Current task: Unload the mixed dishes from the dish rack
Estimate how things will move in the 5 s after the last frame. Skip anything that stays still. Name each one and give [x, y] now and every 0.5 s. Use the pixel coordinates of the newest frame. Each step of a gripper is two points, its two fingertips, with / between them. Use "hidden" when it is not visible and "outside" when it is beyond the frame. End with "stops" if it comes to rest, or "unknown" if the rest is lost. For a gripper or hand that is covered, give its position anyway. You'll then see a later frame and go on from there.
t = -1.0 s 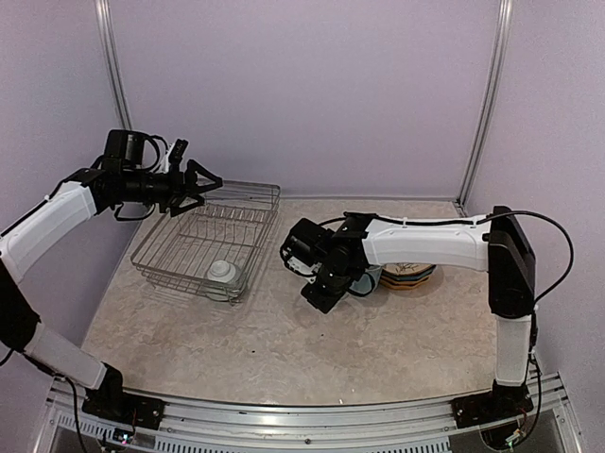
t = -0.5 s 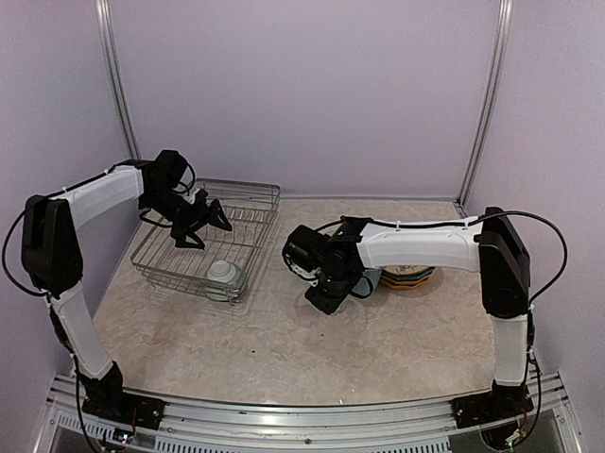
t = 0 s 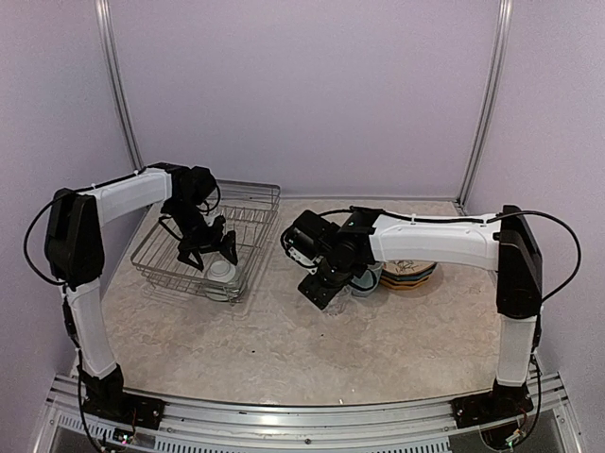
pale green bowl: [223, 280] [223, 280] [220, 278] [213, 273] [212, 272] [212, 272] [212, 272] [210, 256] [208, 238] [205, 221] [226, 206]
robot's left gripper: [203, 268]/[236, 263] [202, 277]/[232, 276] [206, 271]/[223, 271] [197, 265]/[215, 264] [196, 264]/[217, 263] [198, 263]/[217, 264] [198, 260]/[220, 261] [202, 259]/[218, 260] [196, 249]/[212, 250] [186, 216]/[200, 211] [208, 203]/[216, 195]
robot's right gripper: [312, 299]/[333, 277] [310, 297]/[332, 275] [310, 295]/[331, 274] [309, 295]/[330, 273] [306, 293]/[327, 272] [305, 294]/[326, 273] [304, 295]/[325, 275] [304, 298]/[325, 277] [299, 278]/[330, 253] [257, 241]/[292, 228] [241, 196]/[256, 199]

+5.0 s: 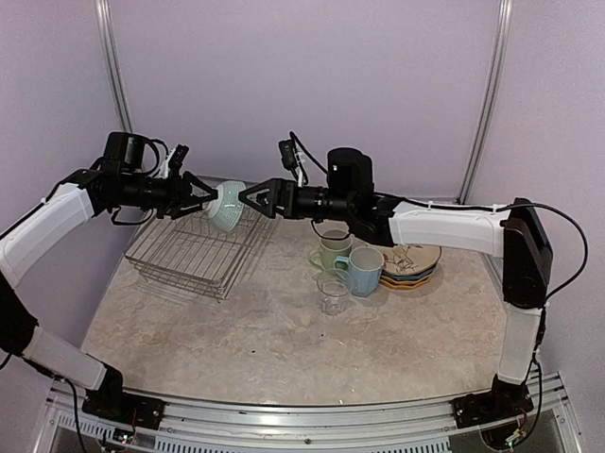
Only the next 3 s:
pale green bowl: [226, 206] [243, 204] [256, 223] [279, 226] hidden hidden [372, 322]
robot's left gripper: [206, 203]/[215, 195] [224, 201]/[229, 192] [220, 201]/[230, 186] [201, 188]/[216, 175] [198, 189]/[214, 177] stops
robot's right gripper: [241, 196]/[258, 199] [240, 192]/[242, 194] [252, 215]/[252, 216] [295, 251]/[297, 250] [355, 332]/[357, 331] [361, 341]/[364, 337] [346, 327]/[366, 303]

